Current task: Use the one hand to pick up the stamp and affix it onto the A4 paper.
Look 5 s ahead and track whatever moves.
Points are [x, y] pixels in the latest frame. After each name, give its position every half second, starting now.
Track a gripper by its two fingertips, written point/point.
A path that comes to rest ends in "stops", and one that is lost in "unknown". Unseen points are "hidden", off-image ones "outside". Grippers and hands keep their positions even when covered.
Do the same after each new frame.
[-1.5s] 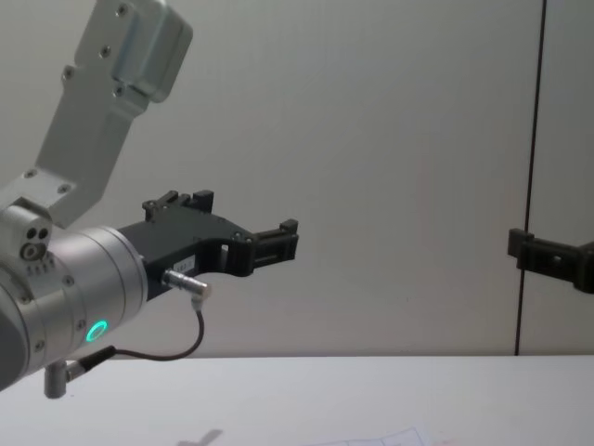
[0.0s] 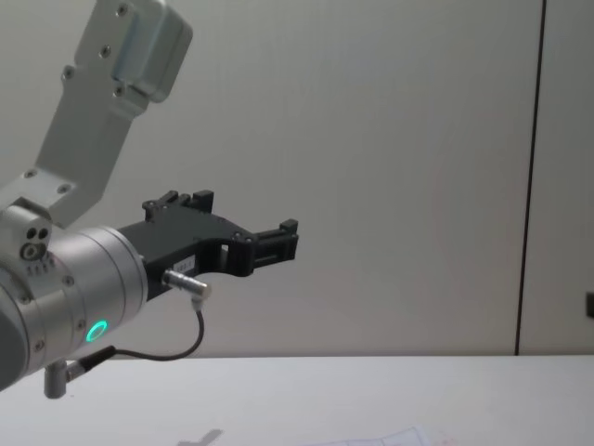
wooden stamp: hidden hidden hidden hidden hidden hidden hidden hidden [521, 388] [462, 423] [421, 435]
right gripper: [588, 305]/[592, 283] outside outside outside outside outside outside outside [510, 383]/[536, 372] [453, 421]/[475, 407] [412, 433]/[435, 419]

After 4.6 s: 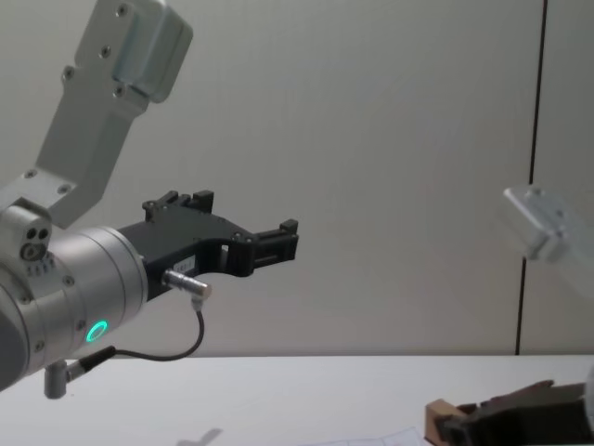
wooden stamp: [450, 430] [417, 436] [407, 443] [409, 444] [415, 444] [429, 425] [471, 333] [551, 357] [588, 391] hidden hidden
right gripper: [442, 428]/[463, 414] [409, 435]/[431, 421] [400, 443]/[422, 431] [406, 444]/[428, 441] [414, 444]/[435, 443] [425, 426]/[448, 415] [461, 330]/[486, 320] [542, 353]/[568, 343] [586, 390]/[592, 383] outside outside

